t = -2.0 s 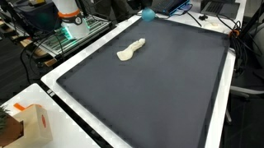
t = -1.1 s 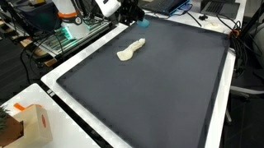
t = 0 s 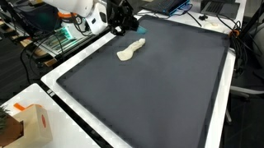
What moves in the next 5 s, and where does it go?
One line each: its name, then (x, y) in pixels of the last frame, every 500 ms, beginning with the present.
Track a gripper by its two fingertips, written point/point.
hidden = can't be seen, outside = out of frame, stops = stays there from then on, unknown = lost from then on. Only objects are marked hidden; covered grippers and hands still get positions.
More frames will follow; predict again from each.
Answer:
blue plastic spoon: (140, 30) (139, 32) (137, 30) (134, 23) (132, 15) (129, 9) (128, 6) (125, 5) (125, 6) (128, 17) (130, 28)
gripper: (131, 30)/(135, 20) (129, 33)/(133, 23) (128, 30)/(132, 20) (126, 22)/(131, 12) (125, 11)/(131, 2) (123, 1)/outside outside outside outside (123, 1)/outside (124, 22)/(131, 16)

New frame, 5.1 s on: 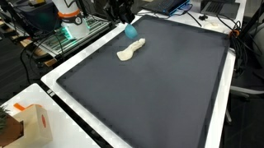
blue plastic spoon: (130, 30) (132, 29) (133, 33) (131, 39) (132, 42) (134, 45) stops
gripper: (124, 24)/(131, 18) (124, 26)/(129, 18) (124, 31)/(128, 22) (122, 39)/(126, 30) (124, 43)/(127, 35) (125, 48)/(129, 40) (124, 50)/(128, 42) stops

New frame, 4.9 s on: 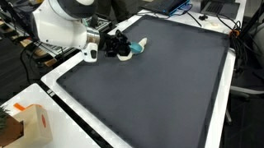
blue plastic spoon: (134, 47) (133, 46) (131, 40) (130, 33) (129, 23) (128, 15) (127, 9) (127, 8) (116, 13) (103, 20) (93, 23)
gripper: (125, 51)/(129, 44) (124, 46)/(129, 39) (124, 39)/(129, 32) (125, 28)/(131, 22) (124, 16)/(131, 11) (123, 5)/(131, 1) outside outside outside (108, 5)/(120, 10) (97, 7)/(107, 16)

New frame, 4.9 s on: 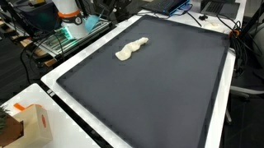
blue plastic spoon: (93, 22) (96, 28) (100, 33) (107, 37) (114, 39) (120, 39) (125, 37) (132, 35) (143, 32) (152, 30) (158, 29)
gripper: (97, 6)/(107, 15) (101, 15)/(110, 23) (107, 21)/(114, 29) (113, 25)/(120, 34) (121, 28)/(127, 35) (126, 27)/(131, 35) (131, 25)/(136, 33) (137, 21)/(142, 29) (145, 17)/(150, 23) (154, 14)/(159, 16) (155, 17)/(161, 14)

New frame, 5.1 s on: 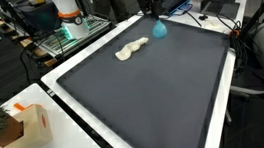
blue plastic spoon: (159, 29) (154, 24) (150, 20) (147, 24) (148, 26) (153, 27) (154, 30) (153, 34) (153, 38) (147, 36) (141, 34)
gripper: (154, 19)/(161, 15) (146, 21)/(152, 15) (142, 15)/(148, 6) (138, 22)/(144, 13) (140, 24)/(146, 16) (145, 26)/(150, 17) (150, 30)/(154, 21) (150, 33)/(155, 25) (146, 37)/(151, 28) (139, 38)/(144, 29) (132, 36)/(137, 27)

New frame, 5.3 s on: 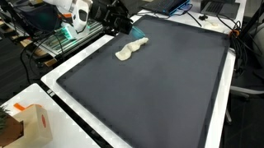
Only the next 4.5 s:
blue plastic spoon: (137, 32) (133, 21) (131, 15) (126, 14) (125, 12) (126, 12) (130, 13) (135, 15) (137, 22) (137, 32)
gripper: (127, 32)/(132, 23) (124, 20)/(129, 10) (122, 11)/(130, 3) (118, 8)/(127, 2) (116, 3)/outside (117, 3)/outside (122, 7)/outside (126, 12)/(131, 2) (129, 23)/(133, 14) (128, 34)/(133, 27)

